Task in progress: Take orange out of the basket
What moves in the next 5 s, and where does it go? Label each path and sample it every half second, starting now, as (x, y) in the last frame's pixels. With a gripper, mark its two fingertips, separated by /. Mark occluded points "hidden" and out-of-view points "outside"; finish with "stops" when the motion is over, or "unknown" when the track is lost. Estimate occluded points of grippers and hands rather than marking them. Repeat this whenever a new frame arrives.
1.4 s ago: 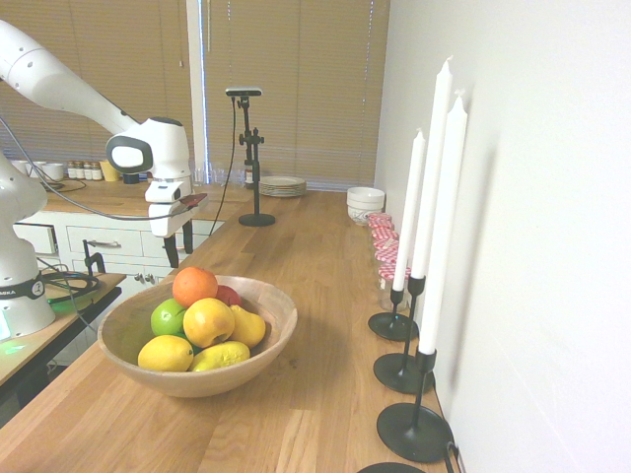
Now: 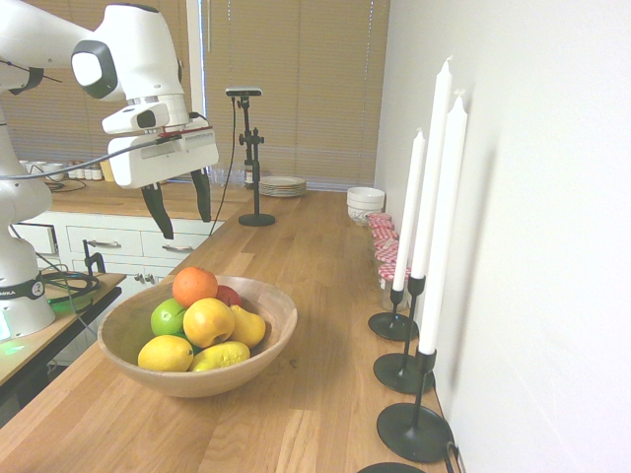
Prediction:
orange: (195, 289) (193, 289) (195, 290) (196, 291) (196, 291) (201, 273) (219, 196) (228, 219) (238, 260) (241, 270) (242, 273)
robot gripper: (170, 238)/(207, 222) (162, 277)/(204, 256) (165, 295)/(207, 274) (173, 307)/(212, 284) (176, 310)/(213, 288) (184, 292)/(215, 268) (208, 210)/(225, 190) (220, 231)/(232, 212) (231, 271)/(243, 252) (233, 282)/(246, 262) (233, 284)/(246, 264)

